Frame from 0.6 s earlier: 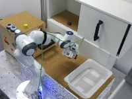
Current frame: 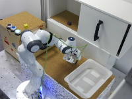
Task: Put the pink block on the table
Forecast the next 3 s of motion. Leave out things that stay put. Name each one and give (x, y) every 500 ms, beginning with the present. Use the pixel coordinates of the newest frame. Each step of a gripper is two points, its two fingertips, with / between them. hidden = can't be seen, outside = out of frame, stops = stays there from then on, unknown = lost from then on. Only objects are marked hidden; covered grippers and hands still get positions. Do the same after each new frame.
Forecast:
gripper: (74, 60)/(72, 59) (76, 60)/(74, 58) (76, 57)/(70, 54) (71, 51)/(65, 47) (65, 45)/(58, 42) (58, 38)/(51, 35) (53, 31)/(46, 29)

